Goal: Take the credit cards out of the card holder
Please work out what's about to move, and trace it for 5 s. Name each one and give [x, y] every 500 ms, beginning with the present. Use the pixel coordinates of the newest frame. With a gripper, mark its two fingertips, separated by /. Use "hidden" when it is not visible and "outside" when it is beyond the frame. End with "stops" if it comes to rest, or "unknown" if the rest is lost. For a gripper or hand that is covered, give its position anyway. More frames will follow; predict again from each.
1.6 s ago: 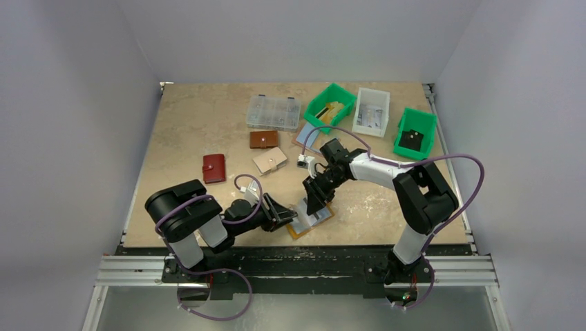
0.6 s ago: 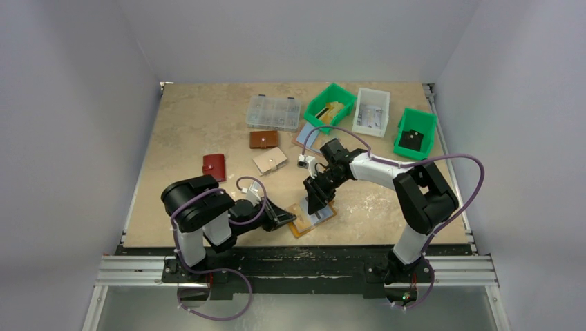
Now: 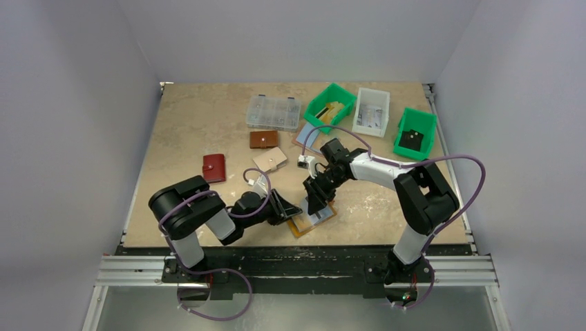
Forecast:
tan card holder: [310, 219] [310, 212] [307, 205] [304, 202] [303, 206] [303, 206] stops
gold credit card: [300, 220] [301, 214] [301, 207] [303, 204] [305, 207] [306, 208] [306, 208] stops
robot's left gripper: [298, 213]/[301, 211] [298, 211]/[298, 211] [305, 201]/[305, 201] [305, 199]/[305, 199] [307, 204]/[307, 204] [308, 205]/[308, 205] [307, 202]/[307, 202] [310, 205]/[310, 205] [308, 203]/[310, 205] [302, 200]/[304, 204] [302, 203]/[302, 203]
robot's right gripper: [309, 214]/[312, 209] [314, 199]/[318, 193] [312, 205]/[312, 197] [312, 207]/[312, 199] [315, 209]/[313, 200] [316, 208]/[314, 200] [316, 209]/[314, 201] [315, 207]/[314, 203] stops

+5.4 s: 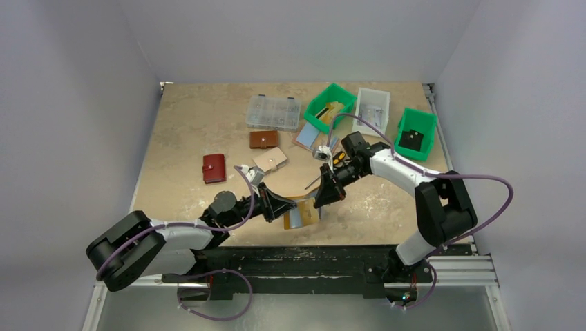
tan card holder: [302, 212] [296, 217] [289, 224] [286, 223] stops
gold credit card: [309, 212] [314, 207] [323, 193] [332, 141] [334, 106] [328, 105] [328, 110] stops
robot's left gripper: [296, 205]/[296, 205] [289, 209]/[289, 209] [279, 210]/[279, 210] [271, 213]/[271, 213] [269, 208]/[269, 208] [268, 209]/[268, 209] [267, 210]/[267, 210] [269, 211]/[269, 211] [263, 206]/[265, 206] [263, 193]/[275, 193] [277, 203]/[286, 202]
robot's right gripper: [314, 205]/[314, 205] [318, 203]/[318, 203] [328, 190]/[328, 190] [345, 149]/[345, 149] [341, 98]/[341, 98] [332, 96]/[332, 96] [338, 89]/[346, 89] [336, 124]/[342, 115] [338, 187]/[338, 177] [327, 200]/[326, 188] [319, 202]/[318, 190]

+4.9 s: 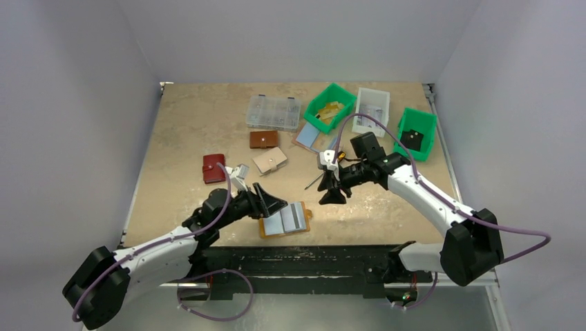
robot's left gripper: [277, 203]/[286, 202] [278, 208]/[286, 207] [280, 212]/[286, 212] [281, 216]/[287, 216] [280, 216]/[286, 216] [277, 217]/[283, 215] [278, 215]/[284, 214] [279, 218]/[285, 215] [281, 217]/[285, 216] stops
robot's right gripper: [319, 202]/[318, 191] [325, 206]/[323, 194] [339, 200]/[338, 187] [340, 197]/[339, 185] [315, 202]/[314, 195] [296, 208]/[297, 206] [296, 212]/[296, 211] [298, 212]/[298, 211] [296, 212]/[296, 212] stops

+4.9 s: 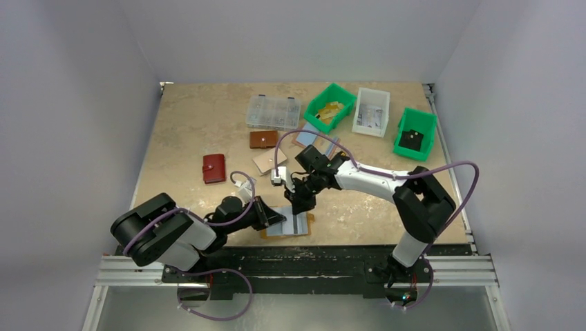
grey card with black stripe: [291, 221] [291, 223] [289, 224] [286, 224] [284, 225] [281, 226] [279, 227] [279, 226] [281, 224] stops
robot's left gripper: [285, 219]/[285, 219] [285, 221]/[285, 221] [283, 221]/[283, 221] [279, 221]/[279, 221] [276, 221]/[276, 221] [274, 222]/[274, 222] [272, 223]/[272, 223] [271, 223]/[271, 222] [270, 219]/[271, 219] [271, 221]/[273, 219] [273, 221]/[276, 219]

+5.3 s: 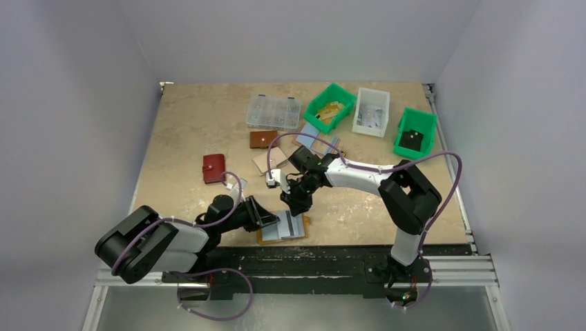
grey card with black stripe: [286, 224] [287, 224] [277, 224] [269, 221] [268, 210] [281, 194] [299, 193] [297, 193] [311, 177] [348, 136] [367, 118]
robot's left gripper: [276, 220]/[278, 219] [279, 219]/[279, 219] [270, 217]/[270, 217] [260, 218]/[260, 218] [262, 206]/[262, 206] [276, 186]/[276, 186] [297, 187]/[297, 187] [297, 186]/[297, 186] [267, 165]/[289, 176] [252, 181]/[275, 186] [250, 185]/[272, 189]
robot's right gripper: [293, 215]/[294, 211] [293, 215]/[293, 212] [293, 215]/[293, 211] [295, 217]/[295, 210] [303, 208]/[302, 199] [301, 196]/[295, 176] [308, 196]/[301, 175] [303, 192]/[303, 192] [320, 173]/[320, 173] [358, 111]/[358, 111] [371, 105]/[371, 105]

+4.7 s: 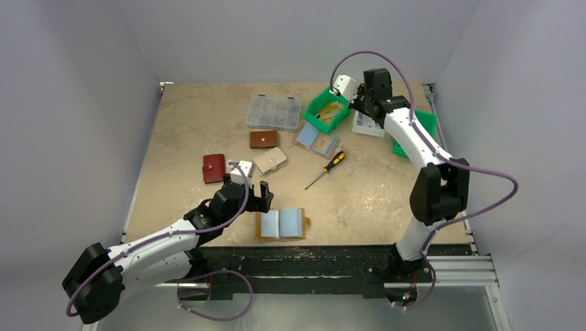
robot's left gripper: [250, 189]/[272, 194] [250, 186]/[272, 189] [253, 188]/[274, 192] [265, 195]/[282, 198] [269, 200]/[285, 203] [271, 204]/[287, 206] [274, 203]/[292, 207] [278, 206]/[297, 212] [278, 210]/[296, 212] [281, 215]/[299, 216] [282, 220]/[296, 221]
robot's right gripper: [369, 103]/[369, 103] [373, 108]/[374, 107] [365, 124]/[372, 113] [348, 133]/[359, 115] [338, 168]/[342, 145] [338, 181]/[341, 160] stops

